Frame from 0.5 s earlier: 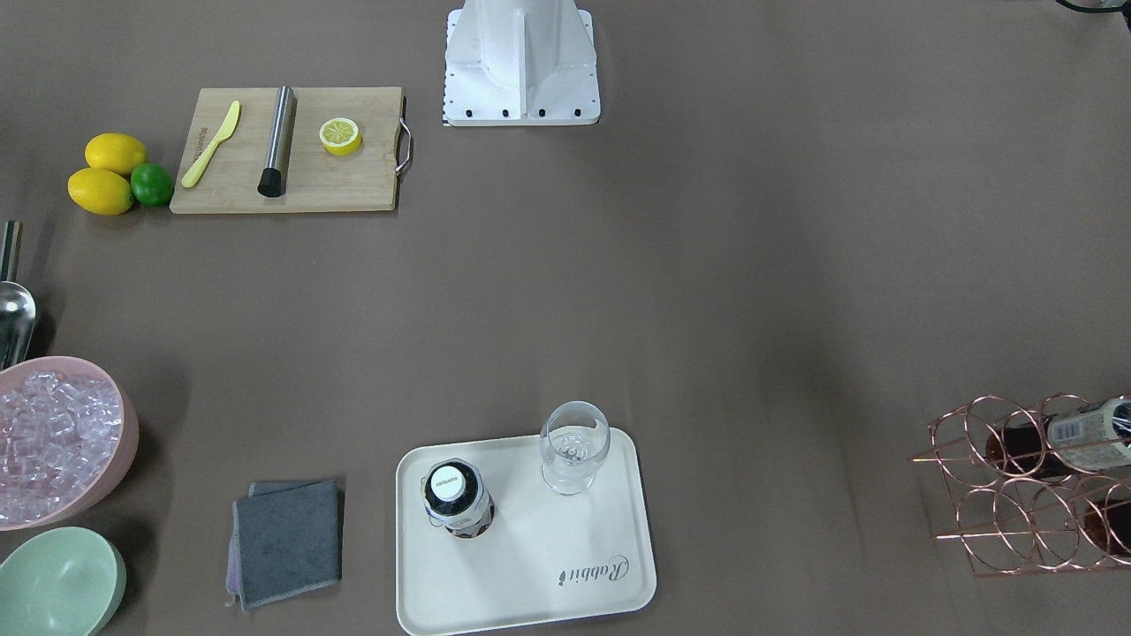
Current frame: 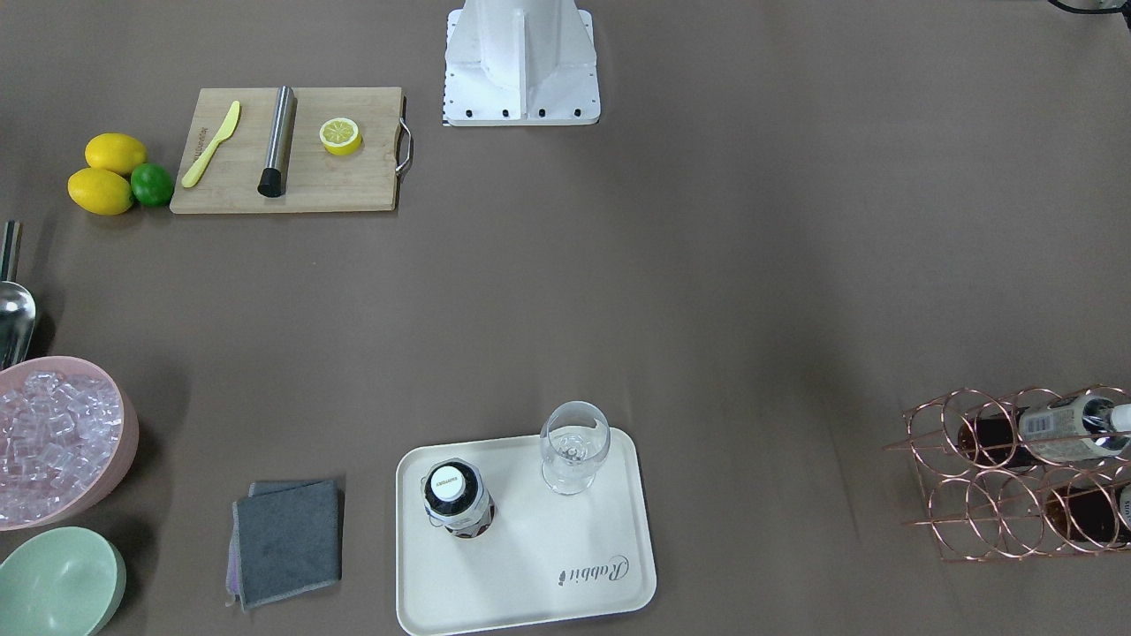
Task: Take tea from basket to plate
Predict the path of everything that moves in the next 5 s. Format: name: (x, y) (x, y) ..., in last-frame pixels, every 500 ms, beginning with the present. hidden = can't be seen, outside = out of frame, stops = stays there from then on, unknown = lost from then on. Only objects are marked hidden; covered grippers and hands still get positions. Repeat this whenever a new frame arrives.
copper wire bottle basket: (1023, 475) (1016, 476) (1009, 478) (1007, 486) stops
tea bottle: (1048, 431) (1039, 434) (1030, 437) (1028, 443) (1022, 444) stops

